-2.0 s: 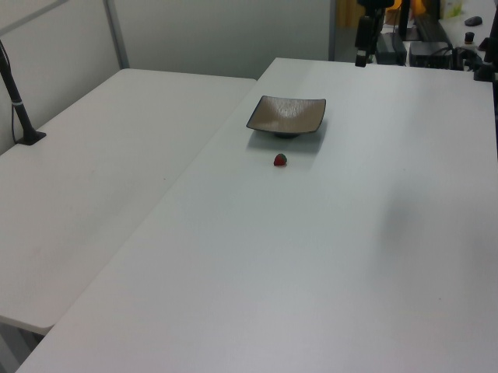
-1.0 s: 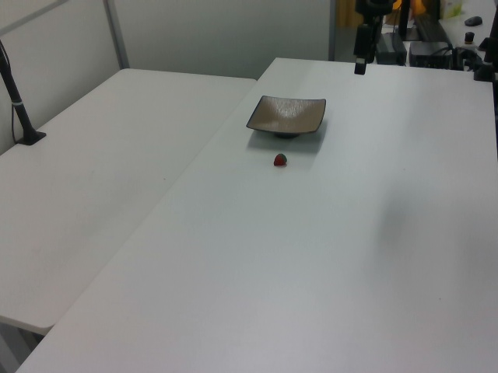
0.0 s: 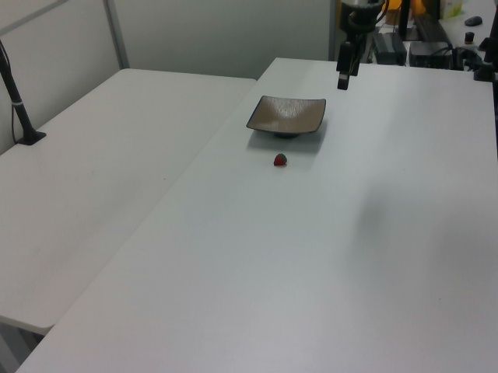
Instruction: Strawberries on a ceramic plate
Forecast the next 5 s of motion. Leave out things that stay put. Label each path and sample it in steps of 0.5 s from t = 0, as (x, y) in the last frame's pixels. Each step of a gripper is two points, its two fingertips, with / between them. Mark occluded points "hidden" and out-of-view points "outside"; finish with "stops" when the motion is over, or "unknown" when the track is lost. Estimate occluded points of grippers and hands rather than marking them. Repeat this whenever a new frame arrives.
gripper: (352, 77)/(342, 90) (343, 83)/(329, 95) (326, 94)/(304, 102) (313, 107)/(288, 115) (308, 123)/(283, 132) (303, 140)/(278, 149) (296, 147)/(271, 154) (292, 153)/(268, 159) (292, 155)/(269, 162) (286, 158)/(272, 163) (283, 159)/(274, 162)

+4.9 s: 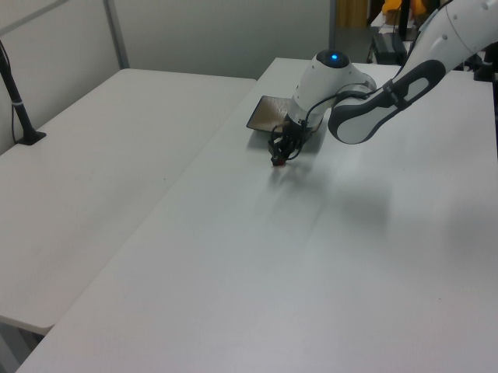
red strawberry: (279, 160) (279, 152) (280, 133) (288, 108) (298, 96) (302, 92) (295, 94) (286, 97) (293, 111) (297, 121) (295, 123)
gripper: (283, 159)/(274, 162) (281, 152)/(273, 155) (284, 134)/(274, 136) (292, 108)/(283, 110) (304, 88)/(296, 90) (307, 89)/(302, 93) (298, 92)/(293, 97) (286, 95)/(282, 100) (287, 97)/(279, 105) (290, 91)/(277, 104) (302, 75)/(290, 87)

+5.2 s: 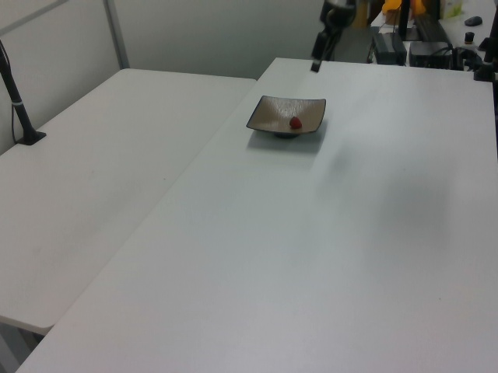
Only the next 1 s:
gripper: (325, 62)/(314, 73) (366, 43)/(358, 52) (384, 51)/(378, 61)

